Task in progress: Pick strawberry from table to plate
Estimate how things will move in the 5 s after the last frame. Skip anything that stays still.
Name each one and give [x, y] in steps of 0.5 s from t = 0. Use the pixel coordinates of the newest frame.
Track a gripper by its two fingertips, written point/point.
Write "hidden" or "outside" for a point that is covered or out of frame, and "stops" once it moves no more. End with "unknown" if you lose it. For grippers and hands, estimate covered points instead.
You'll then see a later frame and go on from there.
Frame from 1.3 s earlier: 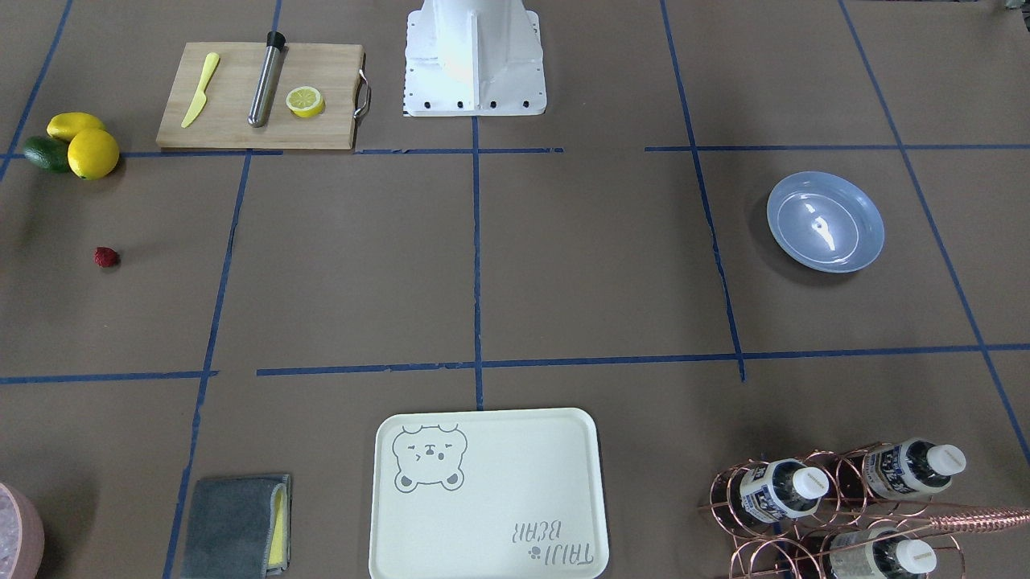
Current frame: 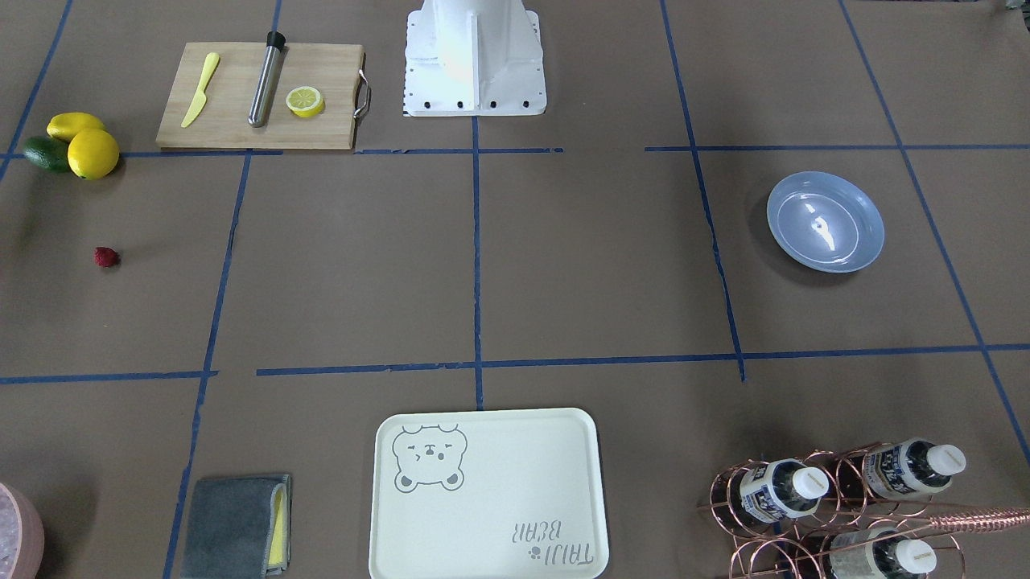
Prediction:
blue plate: [826, 222] [826, 222] [826, 222] [825, 222] [821, 223] [764, 223] [666, 222] [578, 222] [522, 225] [475, 227] [477, 230]
robot's left gripper: outside [972, 233]/[923, 210] [920, 245]/[873, 228] [906, 248]/[862, 232] [879, 243]/[873, 240] [830, 222]/[827, 221] [734, 227]/[731, 227] [572, 216]/[570, 216] [532, 221]/[529, 220] [536, 225]/[534, 225] [537, 223]/[522, 221]

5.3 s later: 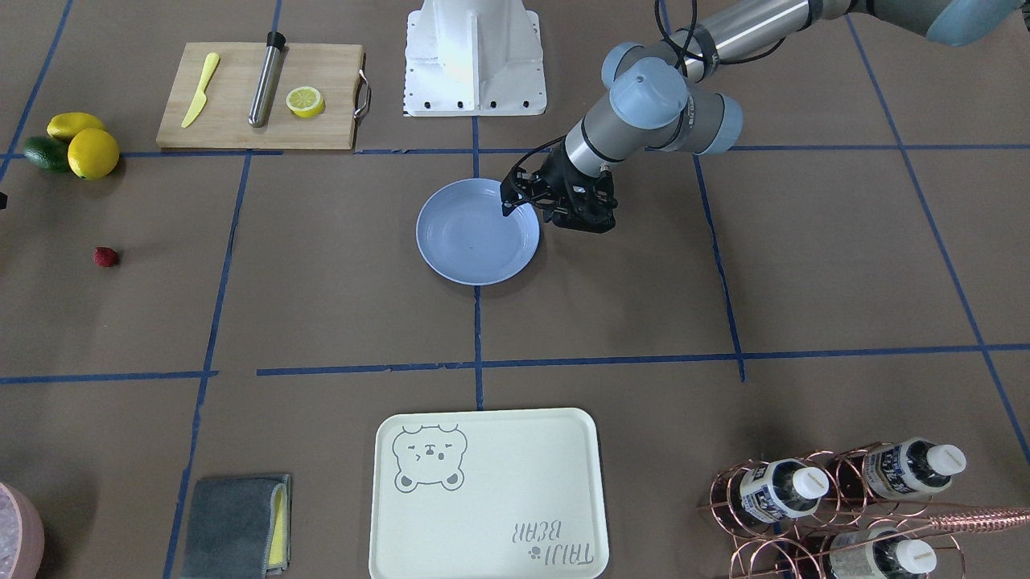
red strawberry: [106, 256] [106, 256] [106, 256] [106, 256] [106, 256] [106, 256] [106, 256] [165, 249] [281, 235] [397, 221] [445, 221]
robot's left gripper: [544, 217]/[507, 211] [546, 215]/[507, 208] [550, 213]/[510, 206] [552, 215]/[512, 208] [554, 216]/[513, 209] [554, 216]/[513, 209] [554, 216]/[513, 209] [557, 214]/[516, 206] [596, 216]/[558, 207] [637, 215]/[598, 205] [653, 212]/[614, 201]
robot's right gripper: [0, 204]/outside [66, 217]/[4, 229] [105, 234]/[46, 241] [129, 246]/[75, 251] [133, 255]/[82, 260] [132, 260]/[85, 264] [126, 262]/[92, 265] [143, 257]/[122, 260] [265, 250]/[248, 251] [412, 232]/[395, 229] [472, 230]/[455, 226]

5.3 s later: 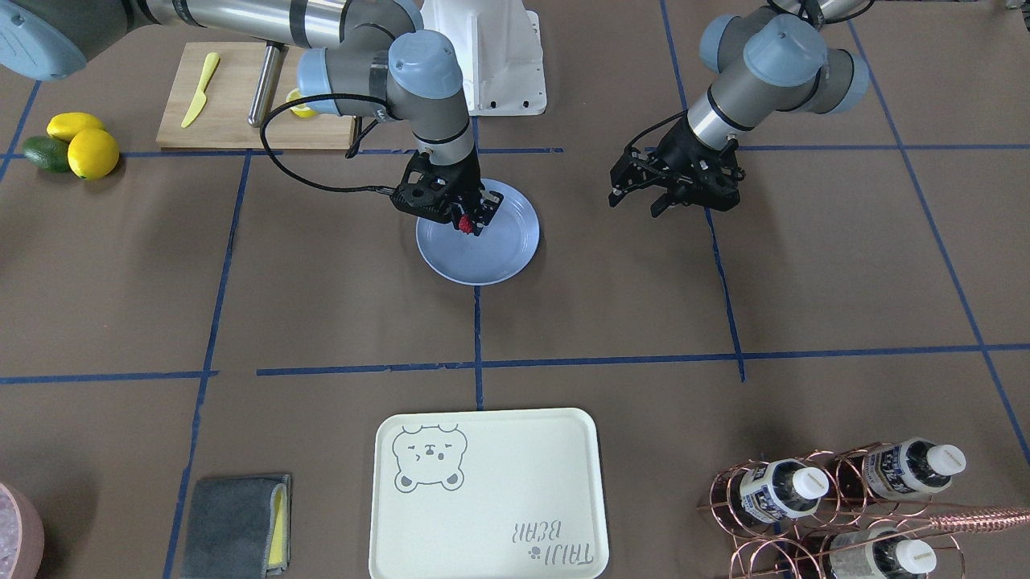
robot's left gripper: [653, 212]/[613, 202] [651, 213]/[612, 203] [651, 213]/[611, 203] [650, 212]/[611, 202] [650, 212]/[611, 202] [654, 212]/[614, 201] [707, 219]/[666, 205] [813, 224]/[770, 205] [961, 226]/[907, 206] outside outside
robot's right gripper: [478, 233]/[461, 228] [484, 235]/[467, 230] [489, 240]/[472, 235] [485, 242]/[468, 237] [492, 243]/[462, 233] [493, 236]/[443, 220] [381, 210]/[326, 201] [224, 206]/[160, 203] [71, 202]/[0, 208] outside outside

